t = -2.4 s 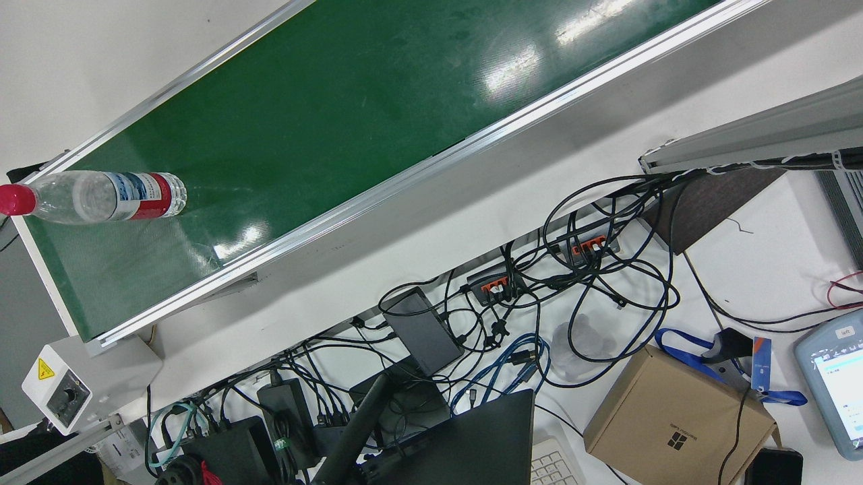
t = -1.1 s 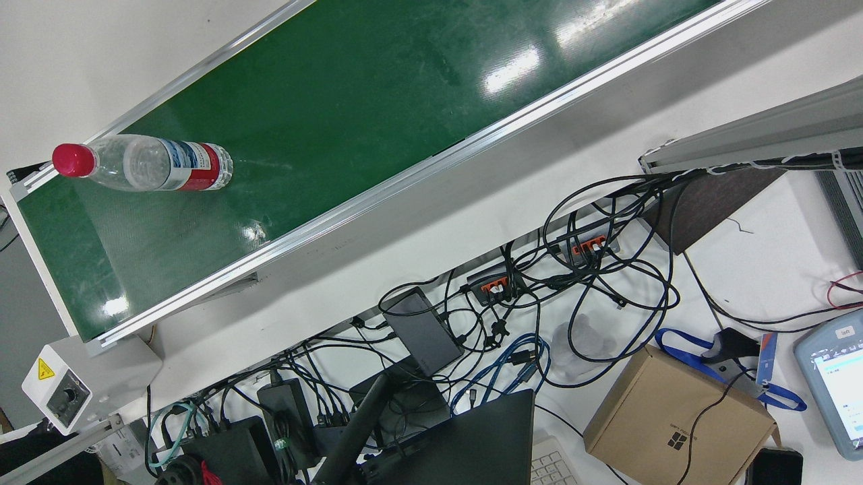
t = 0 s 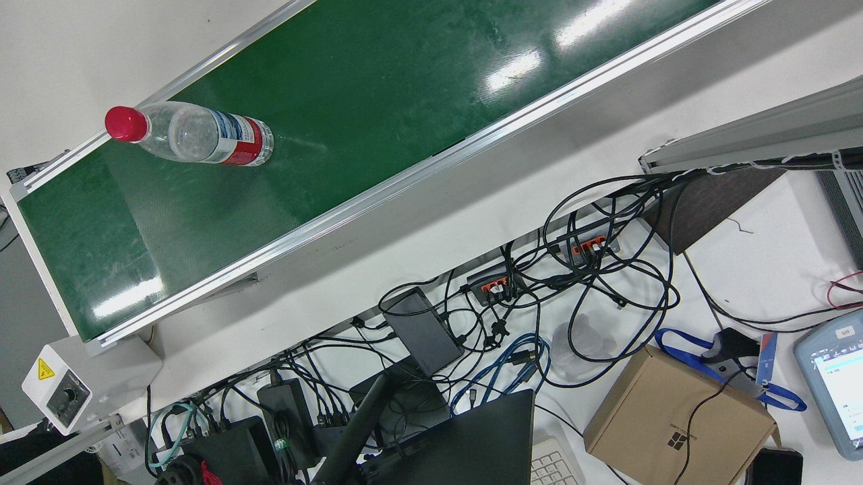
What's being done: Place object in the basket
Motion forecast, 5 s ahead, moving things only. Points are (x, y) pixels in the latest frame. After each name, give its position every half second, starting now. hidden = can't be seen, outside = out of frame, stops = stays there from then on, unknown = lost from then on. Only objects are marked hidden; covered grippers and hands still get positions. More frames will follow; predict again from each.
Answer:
clear plastic bottle with red cap: (193, 135) (215, 120) (239, 106) (264, 90) (288, 75) (315, 60) (342, 45) (371, 31) (402, 18) (432, 6) (461, 2)

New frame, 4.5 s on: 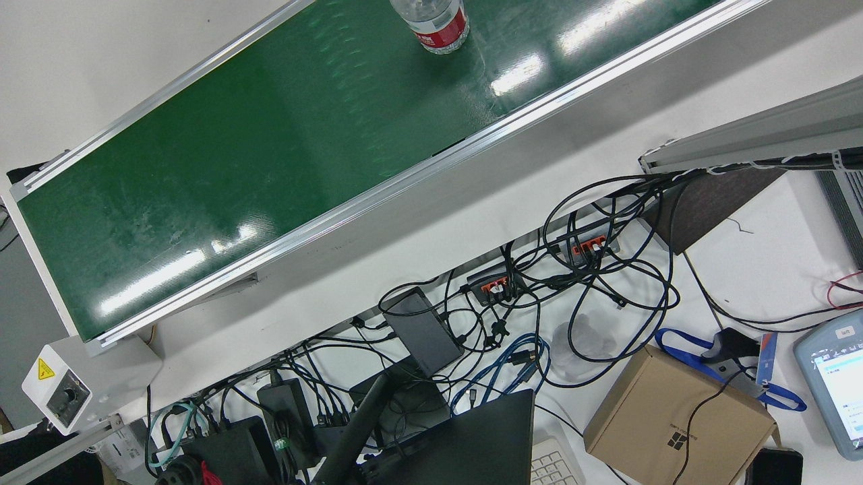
clear plastic bottle with red cap: (430, 7) (459, 2) (487, 0) (514, 0) hidden hidden hidden hidden hidden hidden hidden

